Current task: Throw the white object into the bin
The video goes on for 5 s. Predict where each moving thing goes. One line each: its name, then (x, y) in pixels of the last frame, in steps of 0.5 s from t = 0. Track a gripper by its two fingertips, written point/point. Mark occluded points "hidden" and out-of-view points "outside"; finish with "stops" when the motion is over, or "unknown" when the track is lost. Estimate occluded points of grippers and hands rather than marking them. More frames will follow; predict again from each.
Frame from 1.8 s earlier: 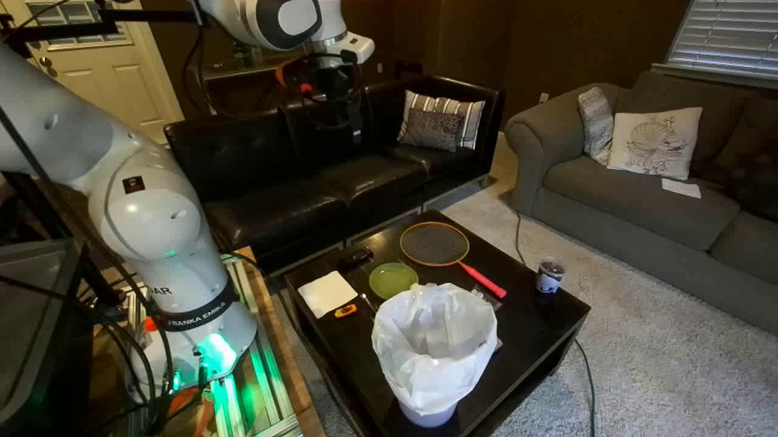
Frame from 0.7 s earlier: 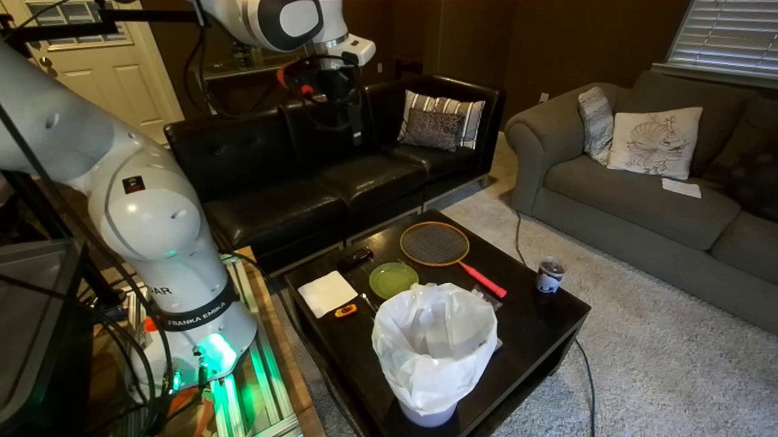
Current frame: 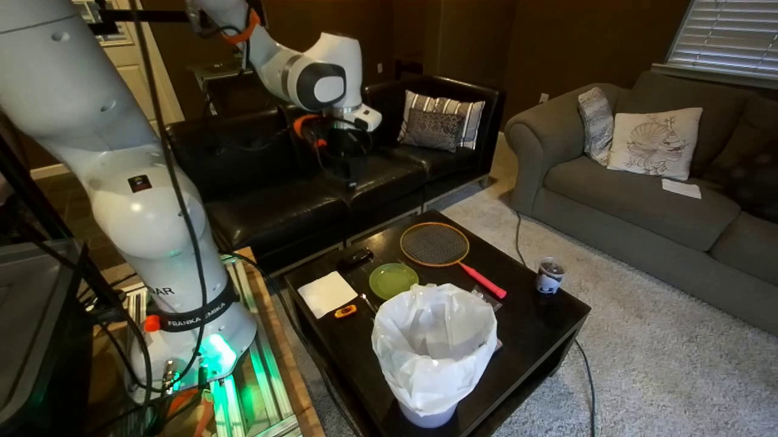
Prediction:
gripper: (352, 192)/(340, 176) (352, 199)/(340, 182) (349, 230)/(339, 211) (361, 256)/(352, 236) (362, 254)/(353, 234) (377, 271)/(369, 251) (394, 286)/(385, 267) (395, 288)/(387, 269) (405, 301)/(401, 282) (409, 310)/(409, 291) (410, 315)/(414, 296)

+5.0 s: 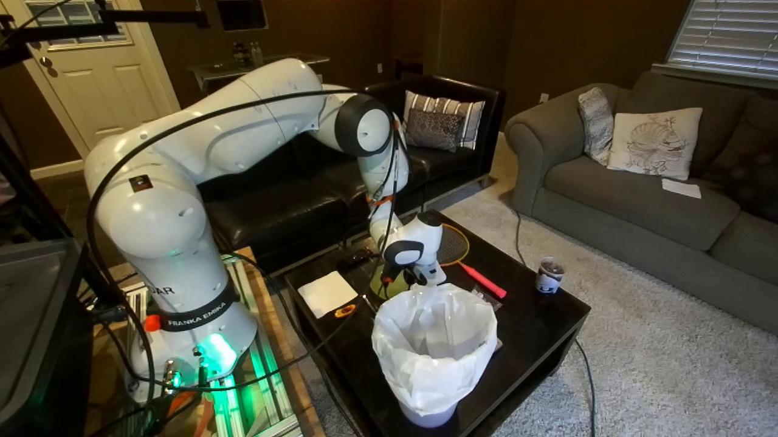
gripper: (410, 315)/(414, 296) (412, 321)/(418, 302) (414, 322)/(421, 303) (416, 324)/(423, 305) (418, 323)/(425, 306) (419, 321)/(424, 309) (421, 319)/(425, 310) stops

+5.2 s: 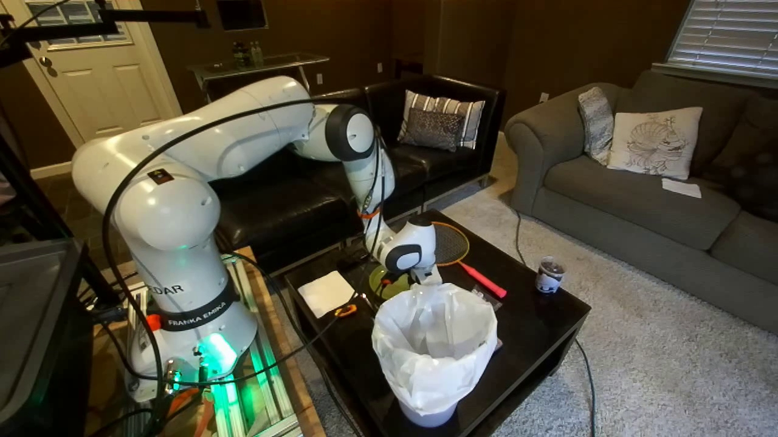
small white object: hidden hidden hidden hidden (427, 283) (416, 263) (412, 264) (417, 271) (432, 283) (440, 291) hidden
gripper: (423, 317)/(424, 316) (423, 308)/(424, 307) (418, 296)/(418, 295) (420, 293)/(420, 292) (428, 277)/(428, 276) (416, 255)/(416, 254) (414, 265)/(414, 263) (418, 269)/(418, 268) (435, 275)/(435, 273) (444, 291)/(444, 290) (430, 314)/(435, 306)

